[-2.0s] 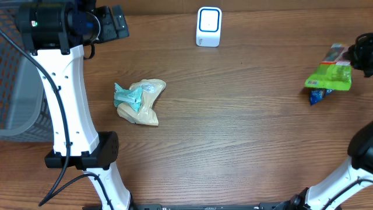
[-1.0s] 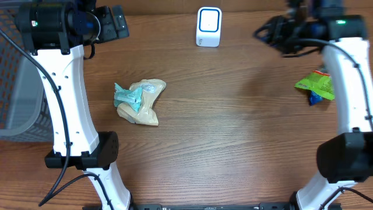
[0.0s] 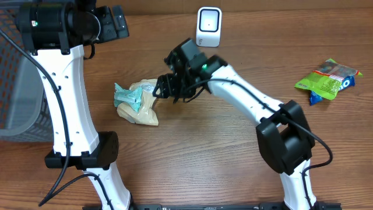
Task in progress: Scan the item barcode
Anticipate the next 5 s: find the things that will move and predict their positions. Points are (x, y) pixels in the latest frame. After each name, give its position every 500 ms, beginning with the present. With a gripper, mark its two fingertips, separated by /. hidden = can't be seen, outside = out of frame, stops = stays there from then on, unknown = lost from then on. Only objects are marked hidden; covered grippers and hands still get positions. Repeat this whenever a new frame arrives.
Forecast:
beige snack pouch: (142, 103) (142, 103) (160, 99) (185, 94) (216, 84) (234, 85) (223, 110) (218, 111) (219, 111) (215, 112) (211, 113)
small teal packet: (128, 97) (128, 97) (136, 94) (142, 90) stops
robot's right gripper: (155, 95)/(170, 94) (139, 109)/(156, 106) (159, 114)/(160, 114) (189, 106)/(190, 106) (226, 97)/(227, 97) (242, 96)/(244, 95) (204, 114)/(217, 106) (219, 95)/(238, 97) (219, 111)/(232, 114) (219, 113)/(219, 113) (208, 104)/(227, 109)

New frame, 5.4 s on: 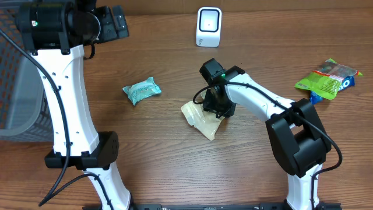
beige snack pouch: (209, 114) (193, 115) (198, 86) (209, 99) (216, 109) (217, 111) (217, 111) (215, 111) (213, 113) (216, 118) (232, 94)
robot's right gripper: (210, 110)/(221, 113) (200, 104)/(200, 104) (207, 77)/(207, 77) (213, 82)/(213, 82) (225, 100)/(229, 99) (223, 100)/(252, 99) (232, 84)/(250, 95) (223, 87)/(236, 97) (220, 93)/(223, 95) (227, 98)/(227, 98) (240, 79)/(240, 79)

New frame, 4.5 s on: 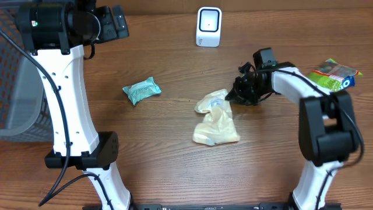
beige snack pouch: (216, 118) (232, 94) (231, 90) (218, 102) (208, 111) (202, 117) (202, 117) (202, 122) (202, 126) (202, 127) (198, 133)
robot's right gripper: (227, 98)/(227, 98) (240, 79)/(240, 79) (218, 80)/(218, 80) (196, 107)/(197, 106) (162, 131)/(181, 112) (190, 94)/(213, 89) (199, 105)/(222, 103) (200, 109)/(212, 111) (204, 109)/(223, 106) (208, 126)/(219, 111) (206, 134)/(210, 125)

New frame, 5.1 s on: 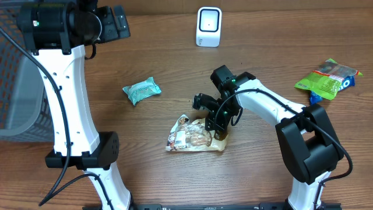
beige snack pouch: (197, 135) (198, 114) (219, 99) (219, 99) (216, 98) (213, 92) (210, 67) (215, 62) (223, 53) (218, 56) (213, 68)
robot's right gripper: (207, 130)/(208, 128) (214, 111)/(214, 111) (225, 106)/(242, 106) (211, 94)/(235, 93) (215, 104)/(227, 103) (221, 105)/(222, 105) (214, 71)/(215, 71) (220, 70)/(220, 70) (226, 61)/(228, 61) (227, 60)/(229, 60) (220, 85)/(222, 84)

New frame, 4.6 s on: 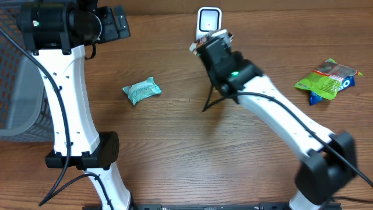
beige snack pouch: (217, 57) (212, 71) (208, 84) (204, 92) (202, 93) (199, 97) (202, 97) (213, 95) (224, 94) (221, 98) (217, 102)
robot's right gripper: (227, 65)/(228, 64) (213, 90)/(220, 86) (219, 84)/(234, 84) (218, 74)/(230, 77) (208, 82)/(217, 87) (198, 89)/(206, 93) (205, 92)/(205, 92) (239, 64)/(239, 64) (224, 89)/(225, 87) (193, 110)/(210, 94) (197, 83)/(225, 74)

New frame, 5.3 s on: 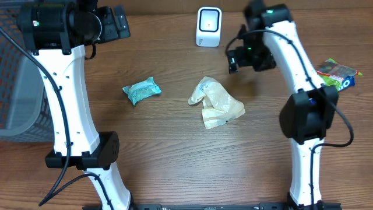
beige snack pouch: (217, 102) (216, 101) (216, 74) (213, 26) (210, 25) (207, 27) (214, 37) (310, 34) (366, 59) (354, 67) (342, 75)
robot's right gripper: (230, 74)/(256, 71) (215, 99)/(233, 97) (221, 85)/(222, 85) (222, 20)/(222, 20) (214, 33)/(215, 33) (211, 31)/(212, 31) (219, 39)/(220, 39) (322, 38)/(323, 39) outside outside (342, 80)/(348, 87)

